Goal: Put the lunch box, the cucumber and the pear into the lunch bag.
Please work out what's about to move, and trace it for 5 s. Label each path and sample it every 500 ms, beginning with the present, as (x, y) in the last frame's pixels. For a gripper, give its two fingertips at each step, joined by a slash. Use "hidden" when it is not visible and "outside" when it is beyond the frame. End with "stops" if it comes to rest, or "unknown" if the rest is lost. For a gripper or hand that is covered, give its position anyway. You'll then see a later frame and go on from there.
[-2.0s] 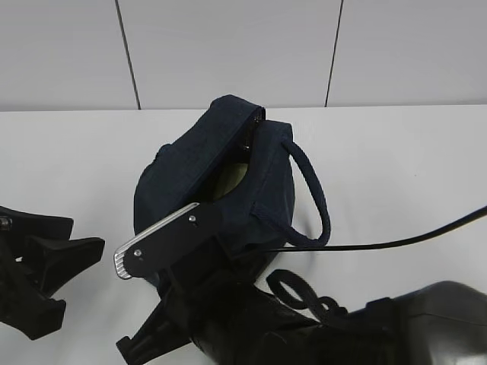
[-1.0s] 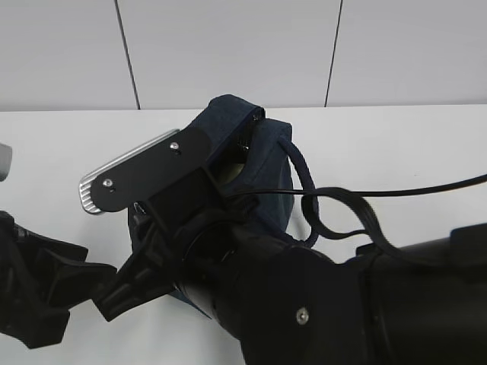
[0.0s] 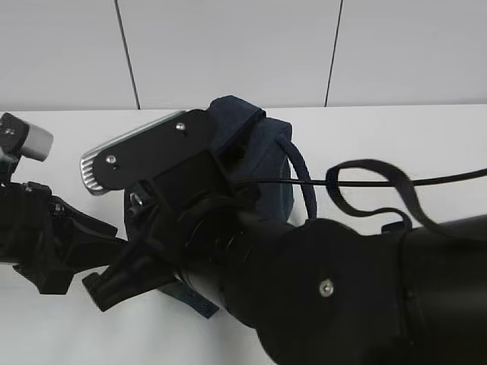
dark blue lunch bag: (212, 206) (209, 211) (208, 213) (209, 212) (210, 212) (210, 213) (209, 216) (208, 219) (208, 221) (206, 218) (205, 216)
robot's left gripper: (120, 242)/(128, 252) (132, 234)/(138, 246) (148, 249)/(148, 249) (147, 247)/(147, 247) (146, 247)/(147, 247) (145, 251)/(146, 251) (144, 251)/(144, 252) (143, 251)/(143, 252) (142, 250)/(142, 250) (122, 222)/(133, 235) (41, 238)/(57, 249)
robot's right gripper: (139, 218)/(139, 218) (131, 206)/(131, 206) (132, 203)/(132, 203) (164, 143)/(164, 143) (221, 113)/(221, 113) (257, 102)/(257, 102) (274, 103)/(274, 103) (277, 137)/(277, 137) (272, 154)/(272, 154) (259, 75)/(273, 94) (307, 110)/(328, 110)

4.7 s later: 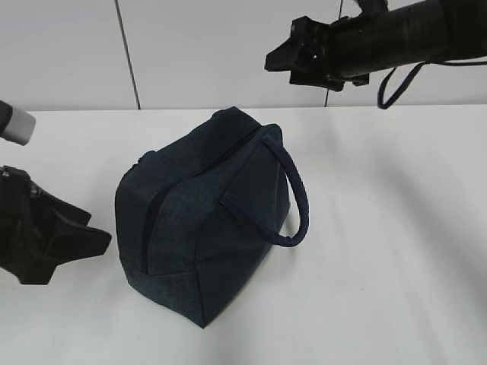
robot's left gripper: (95, 229)/(108, 243) outside/(15, 247) outside outside stops
robot's right gripper: (272, 62)/(292, 75) (335, 158)/(358, 154) outside outside stops

